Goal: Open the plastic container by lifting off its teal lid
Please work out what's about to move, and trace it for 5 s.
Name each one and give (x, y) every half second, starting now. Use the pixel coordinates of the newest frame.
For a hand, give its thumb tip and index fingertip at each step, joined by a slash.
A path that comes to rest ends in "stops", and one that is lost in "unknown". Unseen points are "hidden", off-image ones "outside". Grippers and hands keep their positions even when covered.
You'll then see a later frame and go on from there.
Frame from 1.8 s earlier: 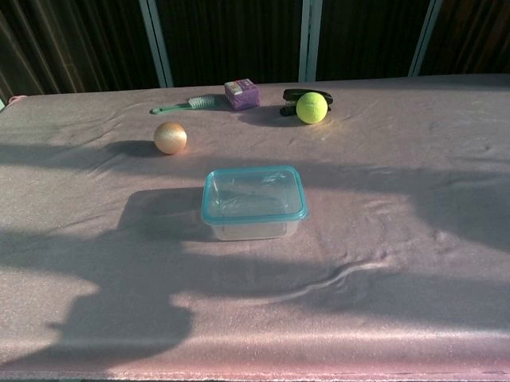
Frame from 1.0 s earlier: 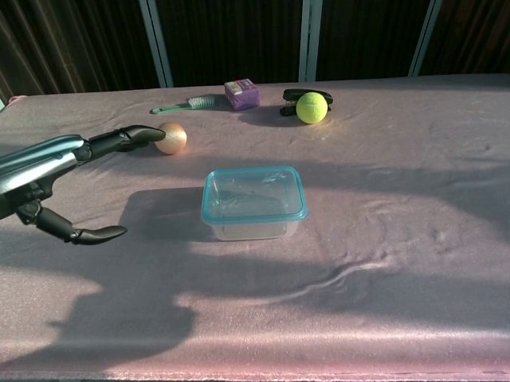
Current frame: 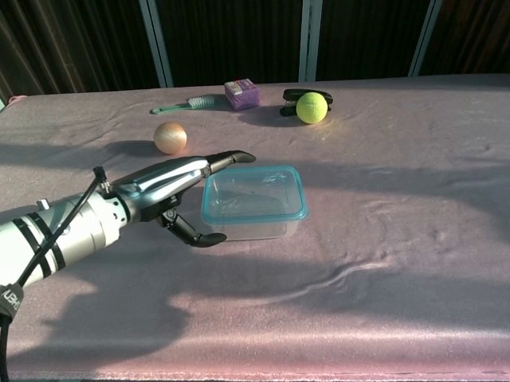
teal lid: (254, 194) (254, 194) (255, 192) (270, 199) (276, 197) (281, 196) (292, 204) (292, 211) (286, 211) (284, 212) (282, 213)
clear plastic container: (254, 206) (254, 206) (255, 204) (269, 211) (275, 210) (280, 208) (290, 217) (290, 223) (284, 224) (282, 224) (280, 225)
left robot hand: (226, 237)/(255, 158) (237, 233)/(263, 160) (243, 231)/(264, 161) (257, 240)/(278, 167) (262, 240)/(284, 164) (266, 239)/(288, 160) (275, 248)/(300, 167) (273, 253)/(299, 173) (268, 254)/(293, 174) stops
right robot hand: outside outside outside (508, 239)/(491, 147) (453, 243)/(429, 176) (390, 249)/(363, 208) (366, 254)/(343, 215) (349, 250)/(330, 216) (341, 247)/(331, 222) (338, 248)/(329, 224) (334, 248)/(326, 224)

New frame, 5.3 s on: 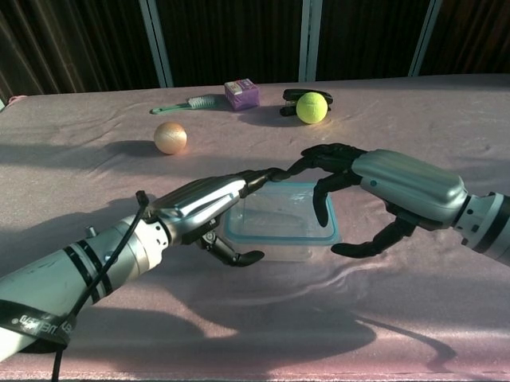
teal lid: (281, 213) (278, 214) (280, 213) (281, 213) (279, 214) (278, 215) (276, 215) (275, 212) (273, 207) (273, 208) (280, 187)
clear plastic container: (280, 225) (278, 227) (279, 226) (279, 227) (279, 227) (278, 228) (276, 228) (275, 232) (275, 238) (271, 231) (276, 220)
left robot hand: (264, 254)/(290, 175) (262, 257)/(288, 178) (263, 258)/(288, 179) (264, 261)/(289, 182) (263, 265)/(292, 188) (260, 265)/(291, 188) (258, 265)/(288, 188) (256, 268)/(288, 190) (254, 271)/(289, 191) (250, 267)/(284, 185) (249, 251)/(284, 167)
right robot hand: (331, 249)/(324, 225) (327, 249)/(321, 224) (330, 241)/(329, 218) (331, 232)/(330, 207) (331, 225)/(331, 201) (329, 224)/(329, 202) (325, 223)/(325, 201) (320, 211)/(320, 194) (314, 199)/(314, 190) (316, 213)/(319, 201) (327, 197)/(335, 188)

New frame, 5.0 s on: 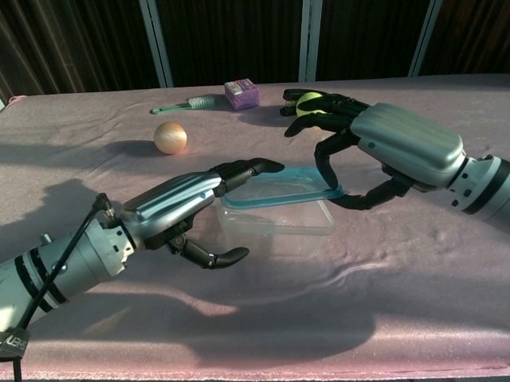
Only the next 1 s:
teal lid: (280, 187) (318, 167) (359, 176)
clear plastic container: (276, 220) (255, 222) (247, 226)
left robot hand: (249, 251)/(284, 167) (221, 235)/(255, 155) (197, 235)/(230, 159)
right robot hand: (327, 197)/(335, 188) (359, 181)/(370, 171) (396, 188)/(400, 180)

